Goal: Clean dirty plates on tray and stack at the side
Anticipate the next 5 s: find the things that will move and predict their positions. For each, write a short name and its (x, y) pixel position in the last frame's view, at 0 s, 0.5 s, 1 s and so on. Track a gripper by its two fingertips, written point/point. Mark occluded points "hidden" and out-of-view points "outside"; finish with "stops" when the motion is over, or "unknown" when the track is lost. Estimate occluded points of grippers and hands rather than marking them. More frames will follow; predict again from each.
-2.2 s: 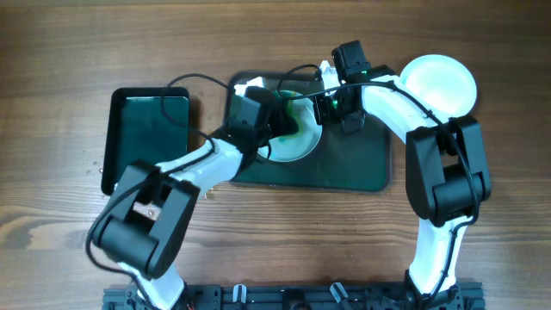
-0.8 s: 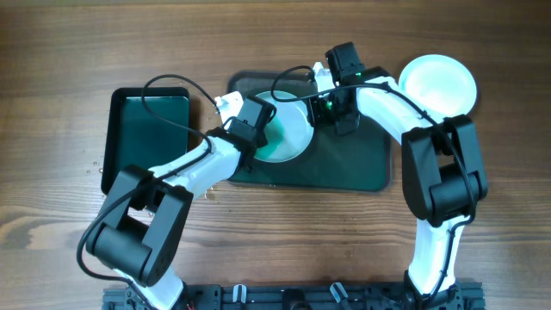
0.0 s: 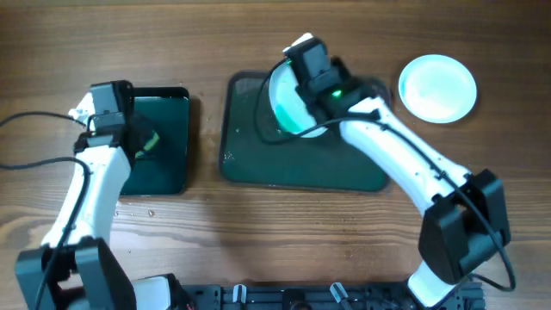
pale blue plate: (300, 98) (304, 74) (309, 60) (315, 62) (352, 68) (444, 58) (437, 89) stops
green and yellow sponge: (142, 139) (158, 134) stops
left gripper: (146, 127)/(145, 144) (162, 124)/(159, 142) (163, 109)/(150, 151) (164, 104)/(149, 154) stops
right gripper: (323, 83)/(332, 77) (310, 69)/(319, 63) (305, 50)/(313, 42) (306, 49)/(314, 41) (371, 65)/(378, 61) (480, 74)/(482, 82) (471, 87)/(476, 95) (440, 92)/(444, 104) (408, 97)/(413, 113) (384, 93)/(385, 134) (390, 144)/(439, 138)

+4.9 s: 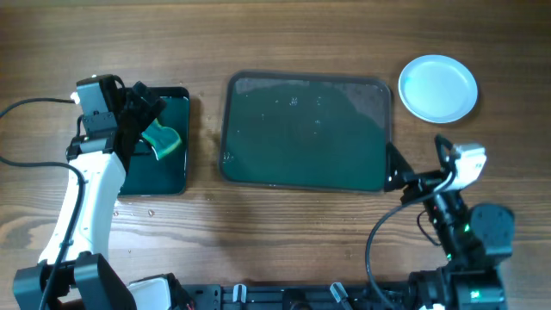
left gripper: (164, 103)/(150, 154) (164, 103)/(150, 154) (164, 103)/(150, 154) (164, 103)/(150, 154) (155, 123)/(164, 157) (146, 144)/(179, 160) (138, 164)/(194, 164) (139, 165)/(194, 164) (141, 167)/(195, 165) (137, 166)/(190, 165) (134, 165)/(188, 164)
right gripper: (389, 143)/(438, 136) (394, 150)/(444, 143) (395, 154)/(445, 149) (394, 157)/(443, 154) stops

